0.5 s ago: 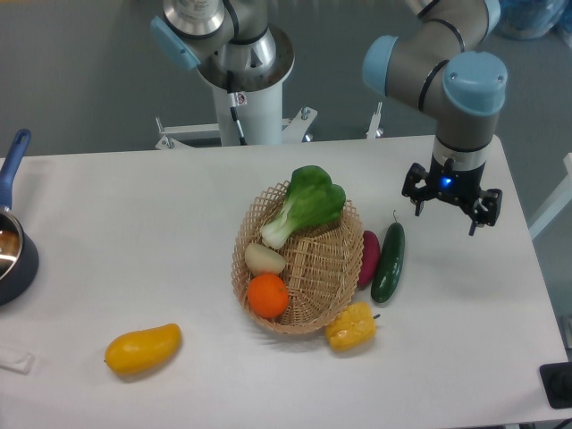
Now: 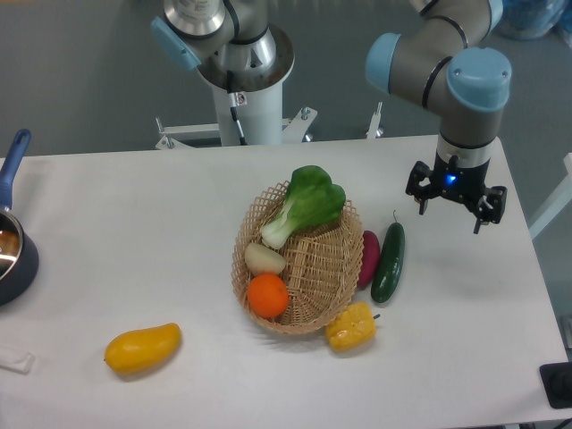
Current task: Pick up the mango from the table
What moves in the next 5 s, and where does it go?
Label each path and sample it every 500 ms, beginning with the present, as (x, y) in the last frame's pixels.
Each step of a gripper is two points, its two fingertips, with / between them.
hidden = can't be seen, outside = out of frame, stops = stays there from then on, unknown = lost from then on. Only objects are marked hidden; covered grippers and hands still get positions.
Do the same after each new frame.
yellow mango: (143, 349) (143, 349) (143, 349) (143, 349) (143, 349) (143, 349) (143, 349) (142, 347) (162, 338) (256, 305) (351, 273)
gripper: (476, 228)/(426, 211) (471, 229)/(421, 213) (428, 237)/(377, 221) (313, 287)/(267, 264) (210, 337)/(178, 302) (182, 365)/(152, 328) (154, 361)/(125, 325) (151, 367)/(123, 332) (148, 354)/(143, 349) (169, 342)/(162, 338) (342, 283)/(333, 282)

